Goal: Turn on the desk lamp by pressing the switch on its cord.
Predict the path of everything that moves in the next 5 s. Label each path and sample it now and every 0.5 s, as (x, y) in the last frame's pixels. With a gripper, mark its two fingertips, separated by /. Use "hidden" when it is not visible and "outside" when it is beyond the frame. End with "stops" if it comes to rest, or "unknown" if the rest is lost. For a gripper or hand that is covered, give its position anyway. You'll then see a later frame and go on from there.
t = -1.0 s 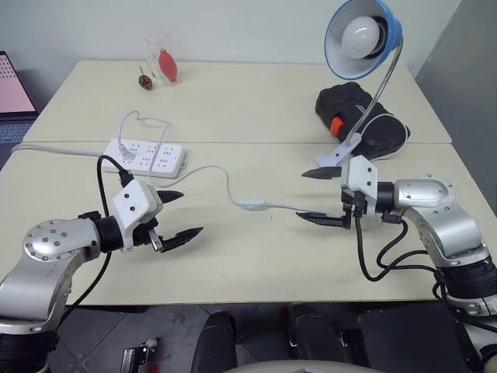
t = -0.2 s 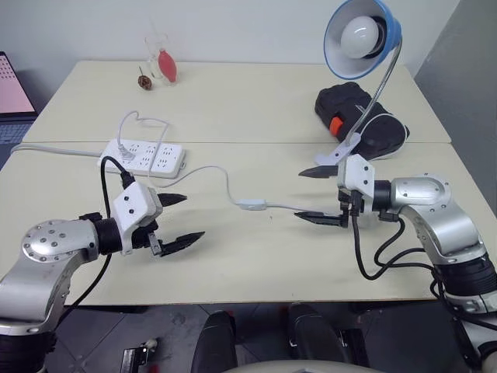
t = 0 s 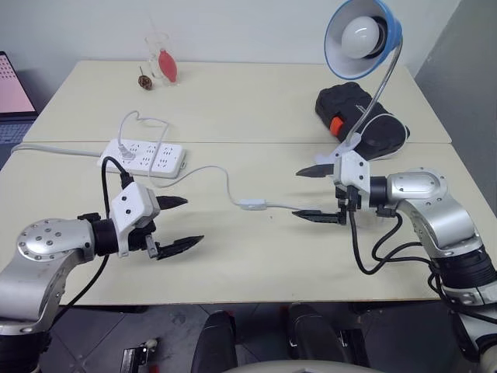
white inline cord switch: (252, 204) (252, 204) (252, 204) (253, 204) (251, 206) (249, 208) (248, 210) stops
left gripper: (188, 201)/(204, 235) (192, 202)/(205, 239) (192, 207)/(205, 244) (193, 207)/(206, 245) (199, 198)/(213, 235) (224, 190)/(235, 228) (236, 189)/(244, 226) (242, 193)/(248, 225) (245, 203)/(248, 219) (243, 206)/(247, 220) (241, 199)/(244, 224)
right gripper: (295, 174)/(291, 212) (269, 179)/(266, 211) (261, 186)/(258, 216) (260, 196)/(258, 211) (260, 200)/(259, 210) (259, 203)/(258, 213) (258, 204)/(257, 214) stops

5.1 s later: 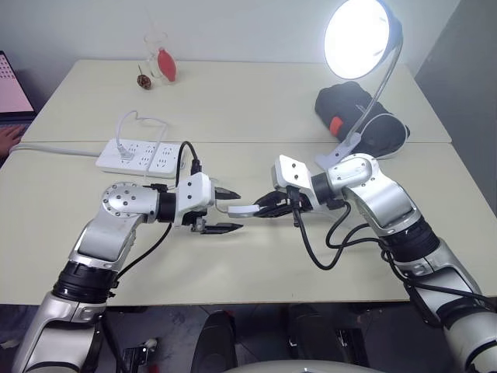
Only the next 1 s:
white inline cord switch: (244, 211) (247, 202) (250, 195)
left gripper: (241, 197)/(244, 225) (221, 196)/(227, 226) (203, 197)/(214, 225)
right gripper: (254, 204)/(253, 214) (259, 195)/(259, 209) (271, 183)/(271, 206)

